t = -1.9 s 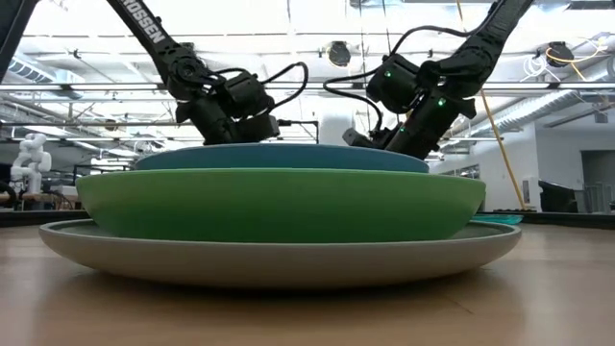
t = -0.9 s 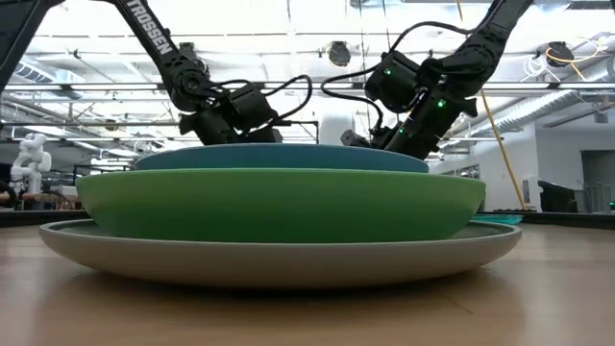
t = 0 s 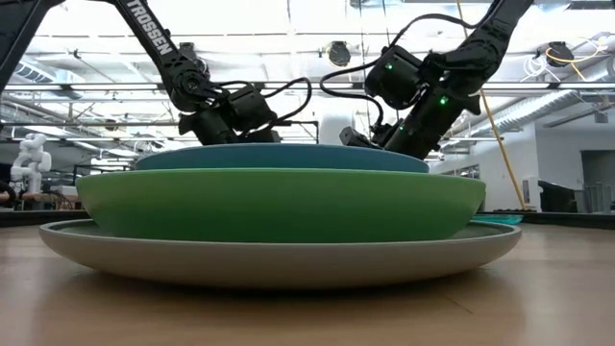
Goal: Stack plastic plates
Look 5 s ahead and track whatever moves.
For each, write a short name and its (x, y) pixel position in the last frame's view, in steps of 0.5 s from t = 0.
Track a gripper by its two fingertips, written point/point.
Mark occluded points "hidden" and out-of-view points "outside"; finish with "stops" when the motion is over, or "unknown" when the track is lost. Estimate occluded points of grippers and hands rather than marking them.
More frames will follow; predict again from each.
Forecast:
translucent teal plastic plate: hidden hidden hidden hidden hidden hidden hidden hidden (285, 107) (277, 73) (273, 94)
robot's left gripper: (276, 216)/(274, 218) (275, 217)/(272, 218) (275, 217)/(272, 218) (275, 217)/(272, 218) (276, 217)/(273, 218) (278, 203)/(276, 204) (272, 160)/(271, 161) (264, 136)/(264, 136) (267, 127)/(266, 127) stops
robot's right gripper: (352, 203)/(370, 211) (355, 215)/(372, 223) (337, 215)/(354, 225) (343, 218)/(350, 222) (345, 218)/(348, 220) (347, 219)/(347, 219) (349, 217)/(349, 217) (339, 178)/(339, 179) (326, 131)/(326, 132) (329, 104)/(329, 104) (343, 129)/(343, 129)

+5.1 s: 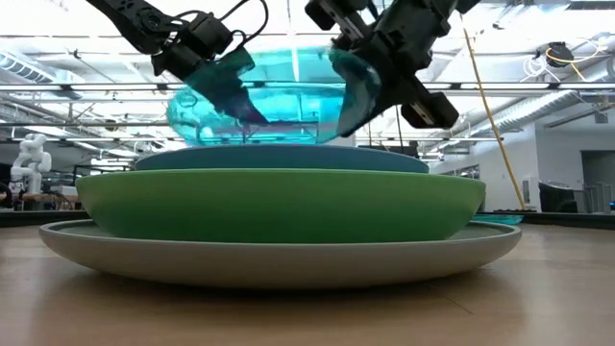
translucent teal plastic plate: (273, 100) (291, 134) hidden hidden hidden hidden hidden hidden hidden hidden hidden
translucent teal plastic plate: (481, 220) (481, 220) (481, 220) (481, 220) (481, 220) (481, 220) (481, 220) (481, 220) (481, 220) (475, 214) (461, 206)
robot's left gripper: (269, 124)/(269, 124) (269, 124)/(269, 124) (269, 124)/(269, 124) (269, 124)/(269, 124) (269, 124)/(269, 124) (272, 119)/(272, 119) (265, 129)/(265, 129) (257, 138)/(257, 138) stops
robot's right gripper: (342, 134)/(342, 134) (351, 154)/(353, 154) (340, 149)/(359, 162) (345, 145)/(367, 160) (413, 160)/(431, 164) (459, 170)/(459, 168) (444, 179)/(452, 178) (432, 201)/(442, 198) (437, 220)/(447, 215) (441, 222)/(444, 220) (443, 211)/(444, 211)

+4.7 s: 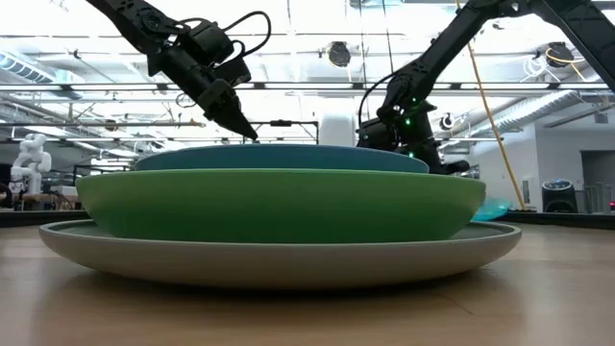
translucent teal plastic plate: (470, 210) (455, 203) (415, 173) (378, 142) (349, 75) (309, 75) (287, 137) hidden hidden hidden hidden
robot's left gripper: (257, 138)/(257, 137) (256, 139)/(256, 138) (250, 155)/(249, 152) (245, 127)/(243, 123) (210, 59)/(206, 52) (138, 24)/(125, 15) (143, 30)/(131, 22) (153, 35)/(142, 28) (185, 44)/(177, 41) (184, 39)/(177, 35) (184, 101)/(178, 97)
robot's right gripper: (444, 221)/(444, 221) (438, 199)/(438, 199) (411, 160)/(411, 160) (387, 128)/(387, 128) (403, 76)/(403, 76) (428, 64)/(428, 64) (376, 146)/(371, 144) (369, 147)/(344, 135) (334, 89)/(325, 85) (355, 103)/(355, 103) (406, 97)/(405, 97)

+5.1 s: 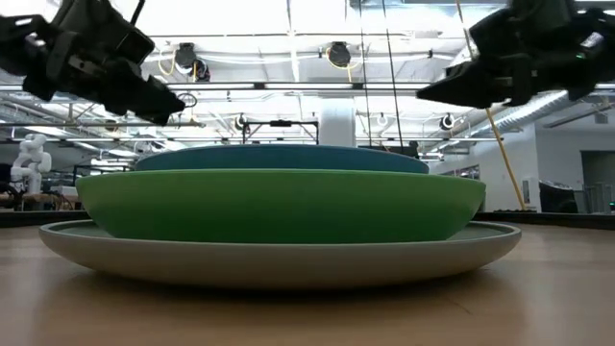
robot's left gripper: (183, 104)/(177, 101) (179, 112)/(174, 109) (173, 108)/(169, 105) (155, 91)/(150, 87) (152, 93)/(147, 89) (162, 111)/(160, 108) stops
robot's right gripper: (416, 93)/(416, 93) (442, 87)/(442, 87) (450, 96)/(450, 96) (460, 101)/(460, 101) (462, 114)/(462, 114) (461, 118)/(461, 118) (461, 119)/(461, 119) (461, 120)/(461, 120) (463, 114)/(463, 114) stops

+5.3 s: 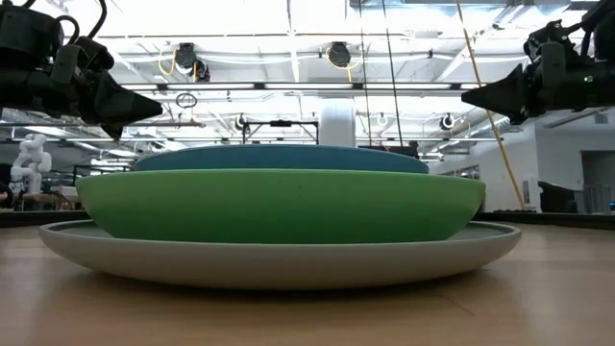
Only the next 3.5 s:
robot's right gripper: (463, 113)/(463, 113) (463, 113)/(463, 113) (463, 113)/(463, 113) (461, 120)/(461, 120) (459, 129)/(459, 129) stops

